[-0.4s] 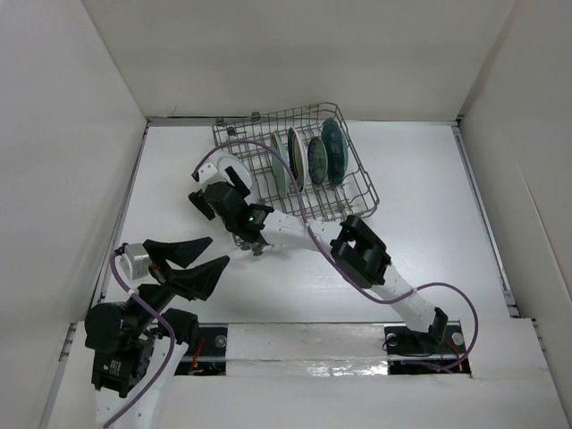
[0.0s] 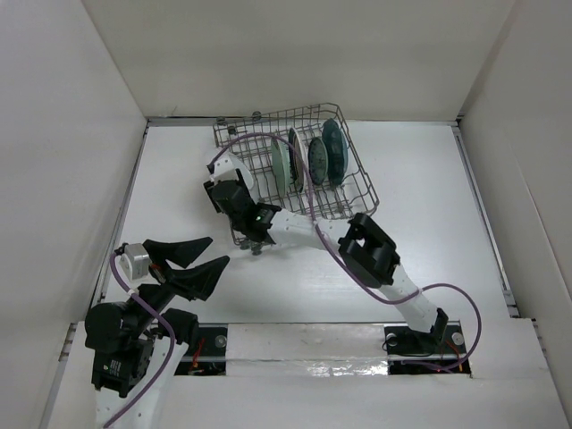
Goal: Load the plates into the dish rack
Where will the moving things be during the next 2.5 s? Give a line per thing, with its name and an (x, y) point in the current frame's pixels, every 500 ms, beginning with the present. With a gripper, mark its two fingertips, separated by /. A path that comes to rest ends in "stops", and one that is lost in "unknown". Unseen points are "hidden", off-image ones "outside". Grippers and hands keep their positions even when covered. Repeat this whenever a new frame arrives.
white plate with red and teal pattern: (237, 176) (246, 168) (251, 163) (248, 164) stops
robot's right gripper: (220, 189)/(234, 183) (254, 171)/(260, 171) (253, 174)/(260, 175) (243, 184)/(254, 184) (239, 186)/(260, 186) (243, 180)/(269, 178)

